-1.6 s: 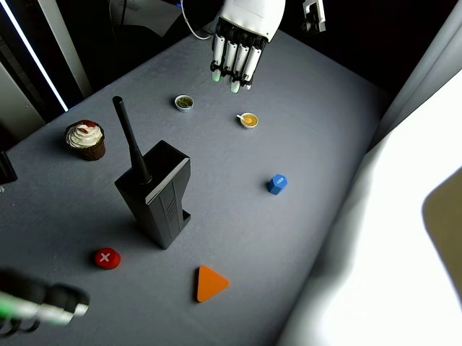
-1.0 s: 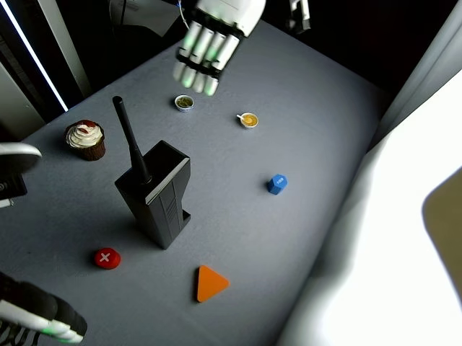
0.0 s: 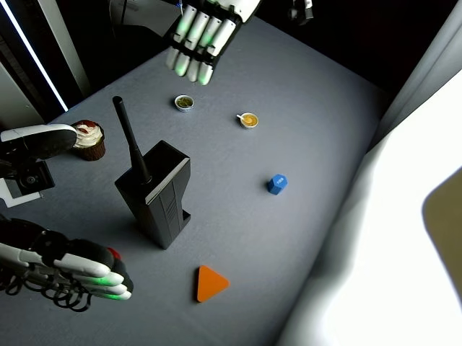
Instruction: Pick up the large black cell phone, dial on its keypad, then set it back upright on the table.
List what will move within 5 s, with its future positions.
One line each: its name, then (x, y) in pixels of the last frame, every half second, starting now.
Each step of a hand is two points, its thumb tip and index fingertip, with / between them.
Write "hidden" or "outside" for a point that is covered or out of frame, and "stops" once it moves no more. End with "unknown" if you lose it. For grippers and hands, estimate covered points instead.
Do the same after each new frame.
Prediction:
left robot hand: (76, 134)/(123, 275) (94, 146)/(140, 282) (113, 158)/(157, 288) (118, 159)/(163, 285) (129, 164)/(172, 285) (135, 161)/(180, 280) (133, 140)/(189, 260) (127, 120)/(194, 248) (131, 122)/(196, 245) (135, 124)/(198, 242) (141, 129)/(200, 238)
right robot hand: (202, 52)/(170, 68) (209, 46)/(177, 64) (216, 41)/(185, 61) (219, 45)/(188, 66) (222, 48)/(193, 68) (227, 52)/(198, 71) (225, 54)/(196, 73) (219, 53)/(190, 72) (217, 53)/(187, 71) stops

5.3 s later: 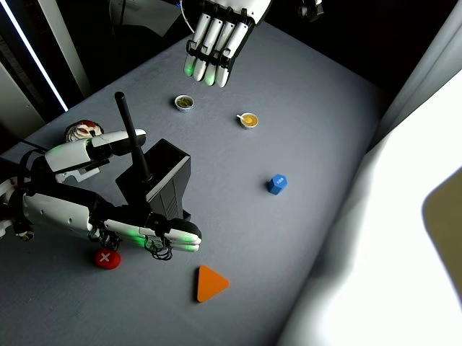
large black cell phone: (156, 187) (158, 176) (160, 165) (159, 151) (145, 127) (136, 114) (134, 105) (135, 81) (135, 68) (135, 63) (134, 60)
left robot hand: (146, 136)/(201, 236) (148, 129)/(198, 203) (150, 123)/(195, 170) (144, 114)/(189, 137) (100, 93)/(169, 102) (75, 81)/(158, 84) (74, 70)/(156, 74) (76, 45)/(159, 43) (76, 30)/(161, 25) (75, 24)/(160, 18) (74, 18)/(160, 12)
right robot hand: (218, 55)/(188, 75) (219, 56)/(188, 75) (220, 57)/(189, 76) (220, 56)/(189, 75) (218, 50)/(187, 69) (216, 54)/(182, 61) (234, 58)/(174, 53) (242, 57)/(172, 52) (257, 68)/(189, 73) (259, 73)/(189, 79) (249, 77)/(178, 81)

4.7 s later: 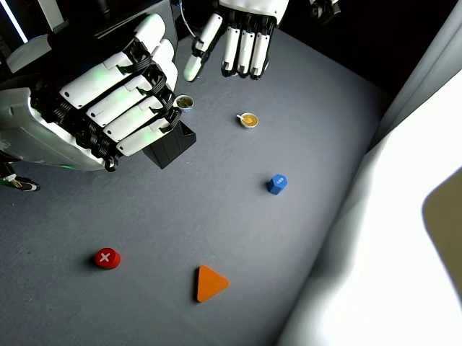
large black cell phone: (134, 62) (134, 58) (134, 54) (139, 77) (146, 117) (147, 139) (141, 146) (141, 154) (142, 154) (142, 154) (142, 158)
left robot hand: (74, 22)/(160, 16) (74, 15)/(160, 9) (73, 9)/(161, 3) (80, 32)/(165, 33) (93, 76)/(172, 89) (100, 102)/(173, 118) (94, 113)/(165, 128) (95, 122)/(164, 138) (99, 122)/(164, 137) (102, 123)/(165, 137) (104, 127)/(164, 142)
right robot hand: (258, 74)/(188, 80) (243, 78)/(171, 82) (228, 82)/(155, 83) (229, 77)/(157, 76) (239, 67)/(171, 63) (244, 60)/(180, 58) (219, 43)/(188, 61) (218, 40)/(185, 56) (225, 41)/(192, 59) (230, 43)/(198, 61) (232, 43)/(199, 61)

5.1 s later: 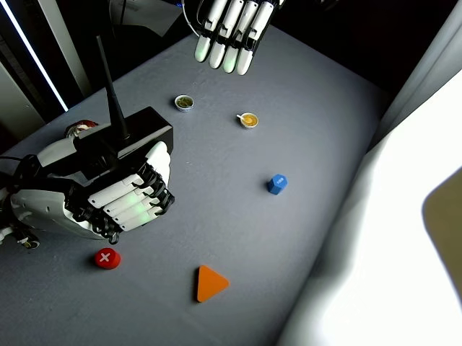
large black cell phone: (142, 159) (142, 161) (142, 163) (142, 164) (141, 164) (141, 165) (141, 166) (139, 168) (139, 168) stops
left robot hand: (104, 128)/(164, 143) (105, 130)/(164, 145) (106, 132)/(164, 147) (106, 133)/(163, 149) (104, 133)/(162, 149) (104, 134)/(162, 149) (103, 135)/(162, 151) (101, 137)/(159, 153) (101, 137)/(163, 156) (98, 136)/(171, 169) (84, 123)/(170, 191)
right robot hand: (232, 43)/(199, 61) (232, 43)/(199, 61) (232, 43)/(199, 61) (232, 43)/(199, 61) (232, 43)/(200, 61) (231, 42)/(199, 61) (231, 42)/(198, 60) (229, 41)/(197, 59) (228, 41)/(196, 59) (228, 39)/(196, 57) (232, 28)/(202, 45)

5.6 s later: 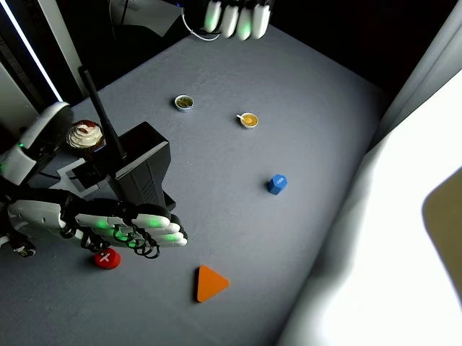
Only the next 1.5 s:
left robot hand: (68, 106)/(170, 218) (50, 105)/(164, 223) (31, 104)/(158, 227) (17, 103)/(154, 231)
right robot hand: (237, 14)/(209, 31) (242, 20)/(215, 39) (248, 26)/(221, 47) (252, 30)/(226, 53)

